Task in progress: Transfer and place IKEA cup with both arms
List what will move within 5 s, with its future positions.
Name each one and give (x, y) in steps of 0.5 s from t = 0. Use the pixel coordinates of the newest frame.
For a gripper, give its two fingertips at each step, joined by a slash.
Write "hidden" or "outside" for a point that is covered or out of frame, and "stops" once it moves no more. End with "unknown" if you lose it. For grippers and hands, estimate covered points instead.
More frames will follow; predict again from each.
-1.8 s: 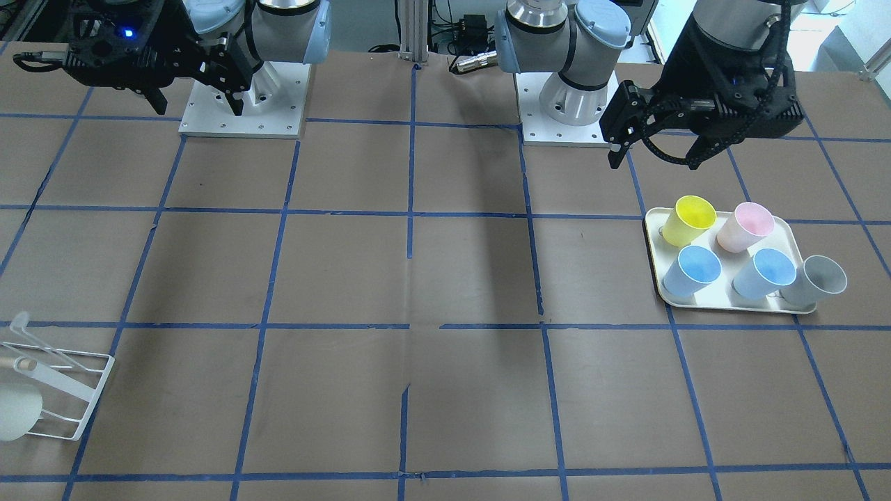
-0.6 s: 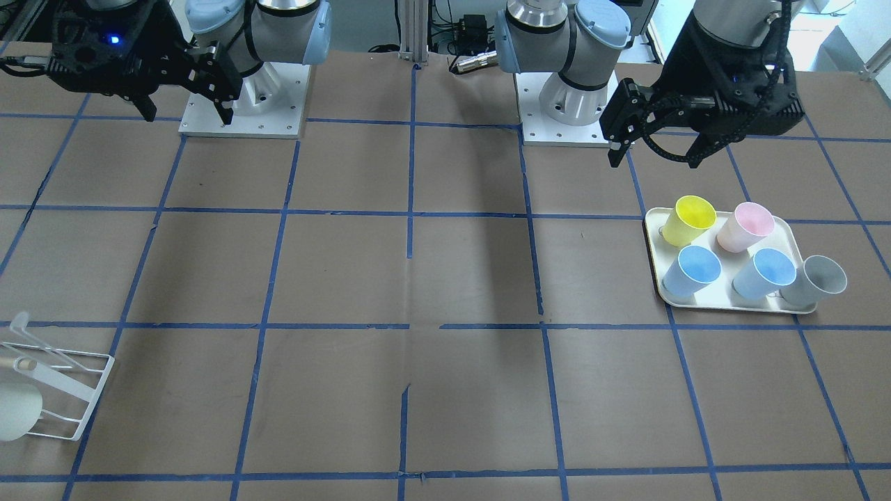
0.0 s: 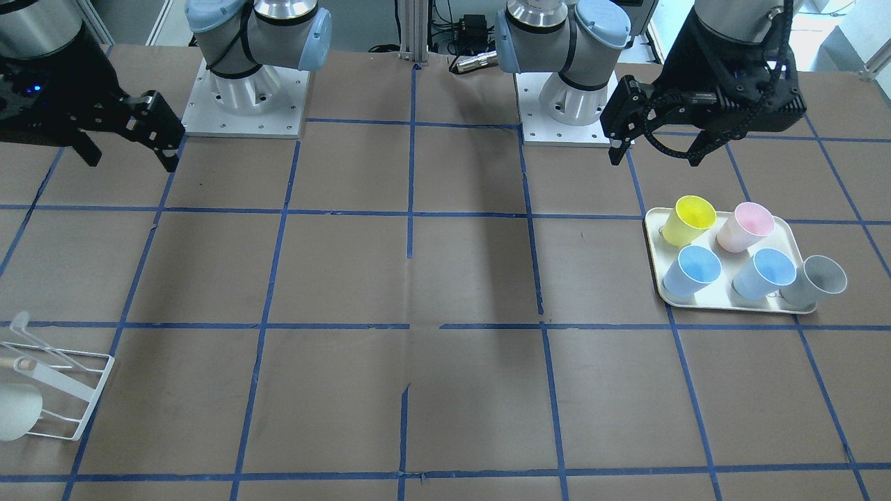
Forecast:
robot's right gripper: (168, 169)/(97, 164) (82, 223)/(5, 223) (34, 279)/outside (7, 331)/outside outside outside outside (7, 399)/outside (17, 396)/outside (22, 391)/outside (18, 393)/outside

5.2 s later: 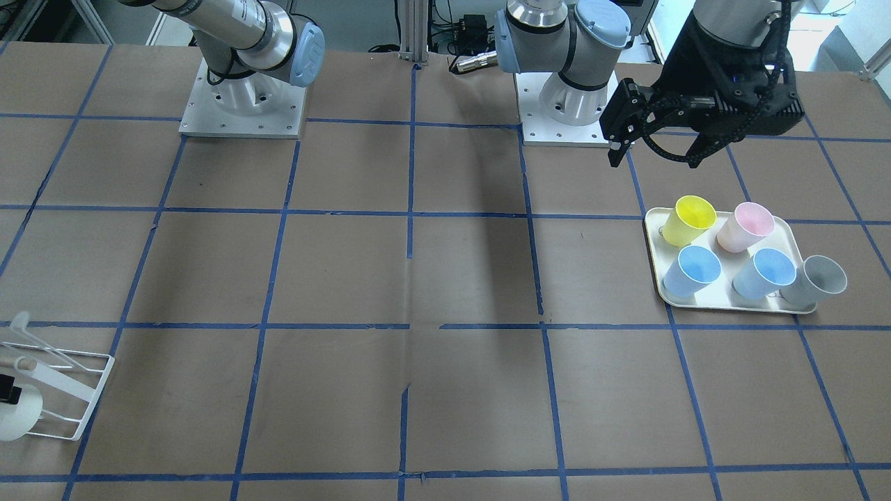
white cup: (13, 411) (12, 413) (11, 414) (4, 406) hidden hidden hidden hidden (188, 323) (331, 237) (413, 169)
robot's left gripper: (687, 163)/(616, 162) (687, 163)/(616, 162) (687, 163)/(616, 162) (688, 162)/(617, 161) (688, 162)/(617, 161) (688, 162)/(618, 161) (692, 161)/(620, 160) (697, 162)/(627, 160) (701, 174)/(644, 159) (672, 185)/(635, 151) (638, 175)/(601, 115)
robot's right gripper: (18, 394)/outside (13, 395)/outside (9, 394)/outside outside outside outside outside (41, 331)/outside (188, 296)/(156, 303) (330, 205)/(301, 209) (408, 138)/(384, 138)

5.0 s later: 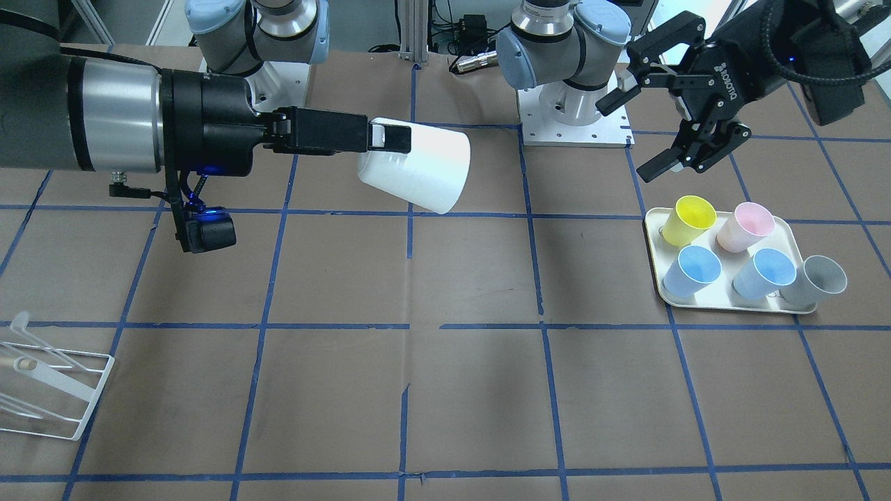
white cup: (416, 166) (439, 158) (462, 150) (483, 142) (496, 134) (509, 125) (510, 119) (511, 113) (514, 114) (518, 116) (553, 147)
robot's left gripper: (636, 175)/(599, 114) (590, 133)/(559, 51) (569, 116)/(547, 23) (553, 126)/(537, 31) (534, 124)/(519, 28) (535, 122)/(519, 25) (521, 114)/(508, 33) (508, 88)/(503, 62) (505, 75)/(504, 70) (507, 69)/(506, 65) (526, 113)/(525, 109)
robot's right gripper: (411, 137)/(387, 137) (456, 140)/(436, 133) (459, 140)/(442, 129) (472, 120)/(455, 108) (492, 110)/(473, 98) (493, 106)/(474, 93) (494, 105)/(474, 92) (494, 105)/(474, 91) (494, 104)/(474, 91) (484, 108)/(458, 89) (429, 123)/(407, 99)

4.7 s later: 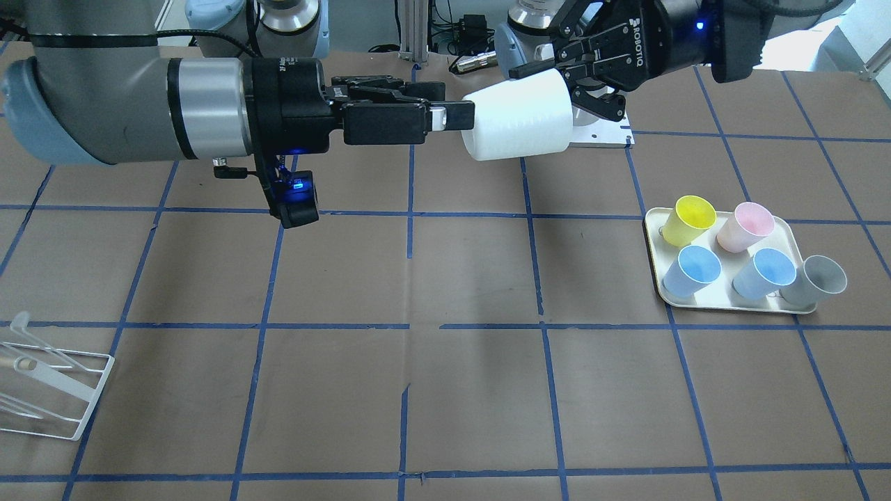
white cup: (519, 117) (585, 176) (652, 231) (760, 209) (809, 204) (828, 207) (833, 213) (821, 222) (809, 227) (798, 228) (787, 230)
robot's left gripper: (512, 80)/(511, 75) (554, 156)/(552, 153) (635, 217)/(633, 216) (743, 202)/(741, 201) (815, 180)/(812, 180) (830, 188)/(827, 187) (814, 204)/(812, 203) (801, 214)/(799, 213) (797, 217)/(795, 216) (787, 218)/(786, 218) (791, 221)/(777, 216)
robot's right gripper: (468, 112)/(442, 92) (372, 140)/(357, 112) (252, 168)/(225, 141) (203, 184)/(153, 155) (214, 172)/(150, 143) (232, 168)/(172, 143) (238, 169)/(177, 150) (251, 171)/(191, 155) (266, 164)/(208, 149) (253, 167)/(195, 149) (250, 166)/(193, 149)

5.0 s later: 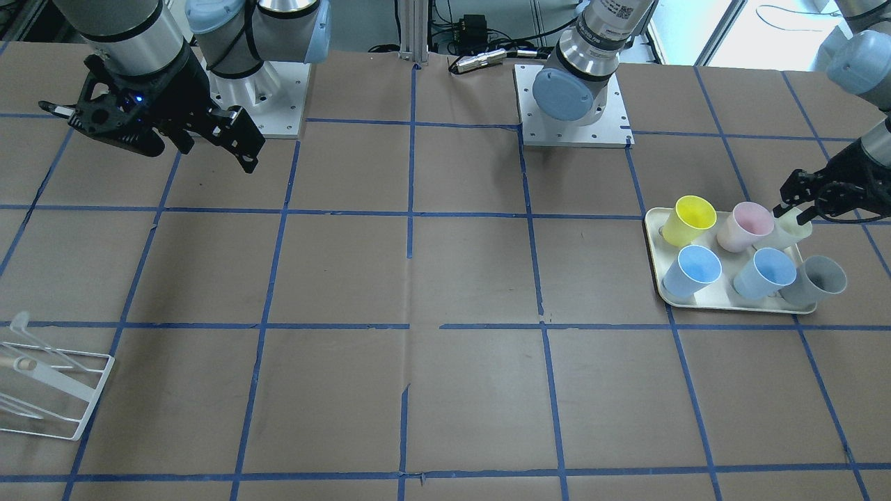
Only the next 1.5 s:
robot's left gripper: (793, 221)/(777, 216) (833, 217)/(791, 205) (811, 221)/(760, 211) (696, 208)/(635, 200)

